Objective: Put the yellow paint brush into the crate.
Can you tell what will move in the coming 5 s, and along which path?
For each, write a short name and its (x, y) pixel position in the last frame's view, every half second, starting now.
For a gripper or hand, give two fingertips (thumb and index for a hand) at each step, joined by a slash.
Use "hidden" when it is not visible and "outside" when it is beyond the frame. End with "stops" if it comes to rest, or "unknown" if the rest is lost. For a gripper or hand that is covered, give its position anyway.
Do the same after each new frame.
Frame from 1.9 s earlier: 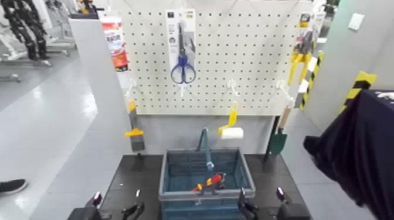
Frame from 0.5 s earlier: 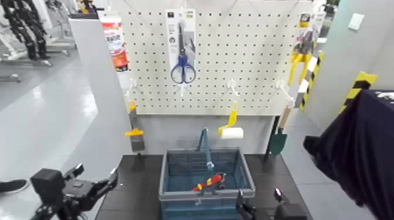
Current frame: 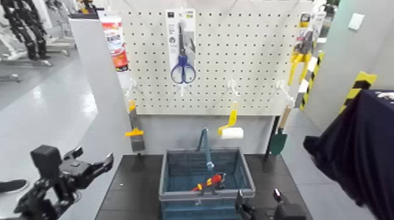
yellow paint brush: (135, 128) (135, 128) (135, 128) (135, 128) (135, 128) (135, 128) (135, 128) (135, 129) (134, 130) (135, 129) (143, 121)
human hand on the left: outside outside outside outside outside outside (17, 90)/(15, 96) (17, 92)/(15, 98) (17, 97)/(16, 102) (17, 100)/(16, 105) outside
human hand on the right: outside outside outside outside (2, 73)/(6, 74) outside (20, 63)/(26, 63) (25, 63)/(32, 63) (35, 64)/(41, 64) (42, 67)/(47, 67) (45, 74)/(50, 75)
robot's left gripper: (82, 150)/(112, 156) (94, 136)/(120, 143) (103, 130)/(127, 138) (109, 124)/(131, 133) (117, 118)/(139, 127) (122, 113)/(143, 122) (133, 112)/(144, 117) (140, 114)/(141, 115) (141, 116)/(142, 117) (138, 113)/(139, 114) (147, 106)/(148, 107)

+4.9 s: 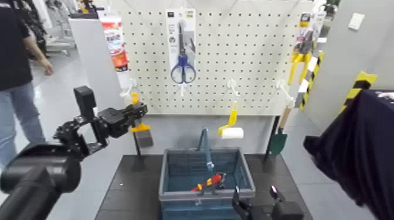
yellow paint brush: (140, 122) (155, 120) (162, 133) (172, 147) (183, 162) (181, 169) (179, 175) (175, 175) stops
human hand on the right: (46, 74)/(51, 74) (40, 77)/(46, 77) (19, 82)/(25, 82) (15, 88)/(21, 88) (37, 101)/(43, 102) (26, 100)/(32, 100) (15, 100)/(21, 100) outside outside outside outside
robot's left gripper: (144, 107)/(145, 108) (157, 103)/(158, 103) (158, 111)/(159, 111) (169, 128)/(170, 128) (179, 142)/(181, 142) (183, 148)/(186, 148) (169, 152)/(184, 147) (152, 146)/(173, 139) (141, 134)/(167, 132) (130, 146)/(161, 148) (119, 167)/(153, 170)

